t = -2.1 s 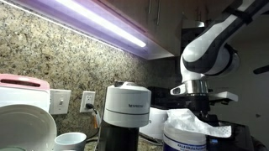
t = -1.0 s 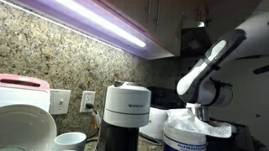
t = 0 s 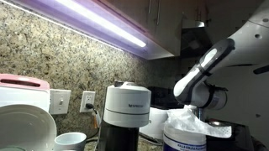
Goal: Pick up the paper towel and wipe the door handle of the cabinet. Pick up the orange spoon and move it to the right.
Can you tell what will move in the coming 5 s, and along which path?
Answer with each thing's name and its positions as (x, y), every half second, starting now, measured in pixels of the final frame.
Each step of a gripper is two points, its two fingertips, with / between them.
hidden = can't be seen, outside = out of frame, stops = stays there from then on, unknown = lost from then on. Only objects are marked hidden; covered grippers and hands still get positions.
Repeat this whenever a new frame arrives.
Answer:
orange spoon: hidden hidden hidden hidden hidden hidden hidden hidden (203, 135) (206, 140) hidden
gripper: outside outside outside outside outside outside (204, 138)/(205, 139) (208, 139)/(209, 140) (208, 139)/(208, 140) (209, 144)/(210, 145) outside

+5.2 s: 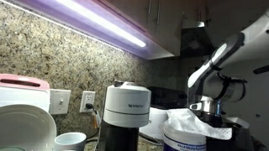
gripper: outside outside outside (201, 149)/outside outside outside outside outside outside outside outside

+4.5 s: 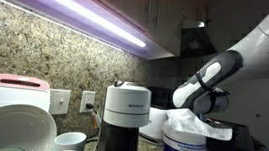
orange spoon: hidden hidden (192, 134) (198, 119) (199, 119) (200, 117) (207, 119) (215, 121) (217, 121) (222, 120) (221, 122)
gripper: outside outside (192, 143)/(193, 145) (197, 119)/(198, 120) (197, 120)/(197, 121) (197, 116)/(196, 116) (209, 119)/(207, 119) (213, 120)/(211, 120) (216, 121)/(214, 121) (223, 119)/(220, 119) (219, 121)/(217, 121)

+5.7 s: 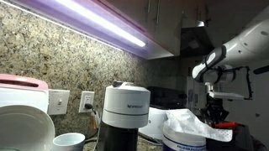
orange spoon: (219, 125) (223, 126) (227, 126) (228, 125) (222, 121) (218, 119) (219, 121) (231, 130) (227, 129) (221, 126) (217, 122)
gripper: (217, 129)/(215, 129) (220, 122)/(217, 122) (232, 130)/(229, 130) (230, 128)/(227, 128) (222, 126)/(219, 126) (217, 121)/(215, 120) (222, 125)/(219, 124) (236, 134)/(232, 133) (229, 131)/(226, 131) (219, 129)/(216, 129) (215, 125)/(212, 124)

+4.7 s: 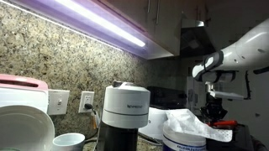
orange spoon: (219, 124) (215, 120) (223, 124) (223, 124) (225, 130) hidden hidden hidden hidden hidden hidden
gripper: (216, 127)/(213, 127) (215, 124)/(213, 123) (224, 129)/(221, 129) (223, 129)/(220, 129) (222, 128)/(218, 127) (229, 126)/(216, 124) (233, 124)/(215, 122) (225, 116)/(212, 117) (215, 114)/(204, 118) (207, 108)/(197, 116) (230, 99)/(223, 106)

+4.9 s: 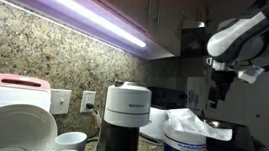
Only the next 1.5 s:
gripper: (221, 101)/(214, 108) (252, 106)/(248, 111) outside (263, 112)/(265, 124)

